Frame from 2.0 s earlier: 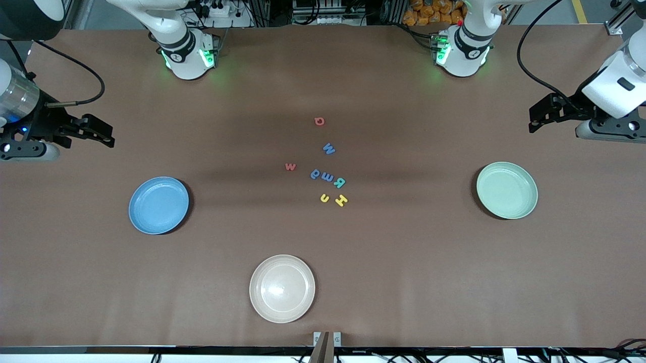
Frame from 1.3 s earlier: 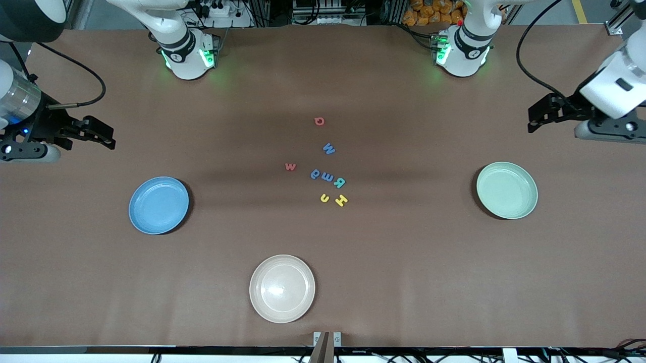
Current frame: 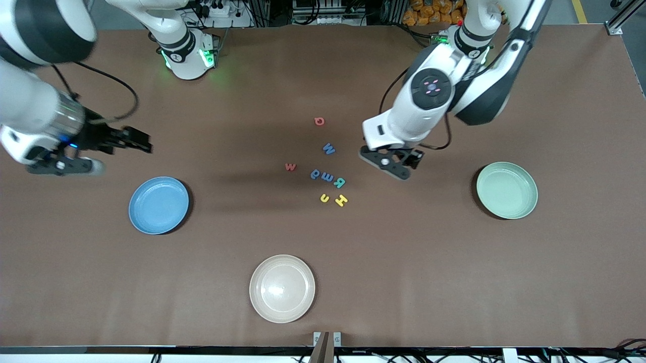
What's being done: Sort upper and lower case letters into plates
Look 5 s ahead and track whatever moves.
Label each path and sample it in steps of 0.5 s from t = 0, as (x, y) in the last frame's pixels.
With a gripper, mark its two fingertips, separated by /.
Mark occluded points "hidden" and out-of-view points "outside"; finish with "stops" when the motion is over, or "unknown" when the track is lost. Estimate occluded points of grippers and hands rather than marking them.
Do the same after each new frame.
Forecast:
robot's left gripper: (372, 149)/(399, 165) (346, 152)/(370, 169) (341, 176)/(360, 190) (338, 188)/(354, 199) (331, 196)/(346, 207) (334, 200)/(347, 210) (333, 198)/(346, 207) (334, 199)/(343, 206) (352, 215)/(361, 221) (406, 220)/(416, 226) (460, 208)/(470, 213)
robot's right gripper: (118, 152)/(153, 151) (193, 163)/(222, 172) (222, 170)/(241, 190) (238, 170)/(252, 194) (261, 171)/(269, 198) (267, 171)/(272, 197) (281, 163)/(285, 189) (285, 160)/(287, 185) stops

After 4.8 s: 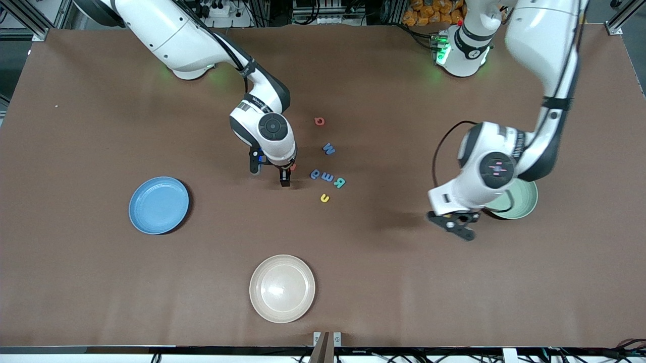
robot's left gripper: (438, 213)/(448, 218) (477, 198)/(487, 202) (500, 183)/(511, 186) (485, 183)/(512, 191) (393, 168)/(418, 185) (342, 165)/(362, 183) (331, 173)/(348, 189) (331, 176)/(345, 191) (333, 177)/(347, 192) (338, 173)/(351, 188) (338, 173)/(350, 187)
robot's right gripper: (286, 157)/(287, 181) (287, 158)/(288, 180) (289, 158)/(290, 179) (290, 166)/(291, 174) (290, 166)/(291, 173) (255, 174)/(257, 181) (189, 186)/(193, 192) (153, 193)/(159, 199) (154, 191)/(166, 205) (169, 194)/(189, 212) (210, 202)/(234, 215)

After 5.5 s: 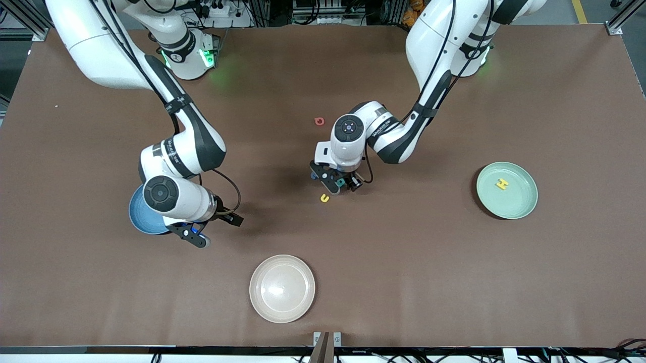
teal letter R: (339, 183) (339, 183) (342, 186) hidden hidden hidden (501, 180) hidden (493, 180) stops
robot's left gripper: (338, 174)/(349, 187) (337, 174)/(347, 186) (338, 179)/(343, 185) (369, 200)/(376, 205) (448, 193)/(456, 197) (491, 179)/(500, 180) (503, 176)/(518, 178) (479, 180)/(508, 187) (434, 178)/(461, 191) (401, 165)/(426, 181) (375, 149)/(396, 168)
robot's right gripper: (213, 206)/(237, 219) (211, 208)/(235, 221) (213, 208)/(237, 222) (223, 209)/(246, 223) (270, 199)/(293, 211) (303, 191)/(326, 201) (315, 193)/(337, 205) (316, 193)/(335, 205) (323, 197)/(330, 202) (321, 197)/(327, 201) (297, 199)/(304, 203)

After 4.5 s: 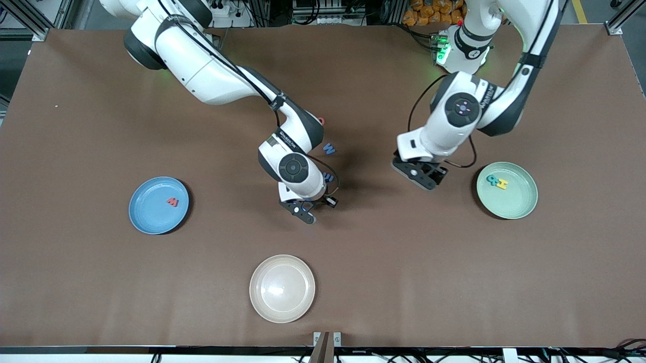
robot's left gripper: (401, 165)/(425, 181) (375, 149)/(396, 168) (343, 147)/(359, 169) (324, 156)/(329, 180) (328, 165)/(328, 187) (327, 166)/(325, 183) stops
robot's right gripper: (321, 197)/(327, 201) (296, 199)/(303, 203) (200, 215)/(207, 219) (159, 214)/(166, 217) (157, 211)/(168, 214) (153, 209)/(179, 218) (192, 208)/(215, 221) (207, 208)/(230, 221) stops

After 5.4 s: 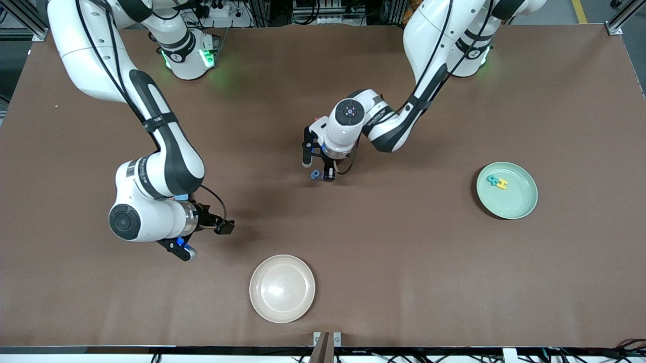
robot's left gripper: (325, 163)/(325, 178) (326, 152)/(328, 167) (325, 146)/(329, 160) (325, 142)/(331, 156) (327, 141)/(332, 155) (327, 141)/(332, 155) (326, 141)/(330, 153) (330, 151)/(334, 161) (396, 178)/(405, 187) (467, 182)/(479, 189) (501, 179)/(514, 183)
robot's right gripper: (209, 208)/(232, 223) (209, 208)/(232, 223) (210, 208)/(232, 223) (217, 207)/(240, 222) (241, 199)/(264, 213) (247, 197)/(269, 212) (267, 189)/(290, 202) (280, 182)/(302, 195) (293, 176)/(316, 188) (301, 168)/(323, 180) (301, 166)/(323, 177)

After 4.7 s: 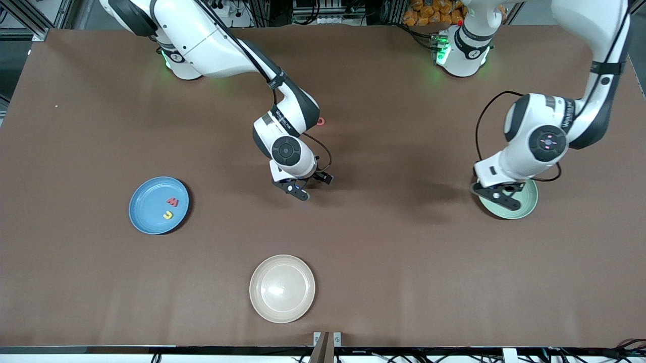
robot's left gripper: (482, 181)/(494, 187) (507, 178)/(522, 182) (503, 177)/(532, 185) (465, 172)/(494, 184) (416, 158)/(444, 171) (404, 154)/(432, 167) (401, 153)/(429, 167) (401, 153)/(429, 167) (402, 153)/(430, 166) (400, 152)/(428, 165) (366, 132)/(393, 144)
robot's right gripper: (302, 166)/(324, 178) (301, 166)/(322, 177) (301, 165)/(321, 176) (301, 165)/(321, 176) (301, 165)/(320, 176) (301, 165)/(320, 176) (301, 165)/(319, 175) (302, 165)/(318, 175) (307, 167)/(314, 171) (303, 171)/(309, 175) (241, 193)/(248, 198)

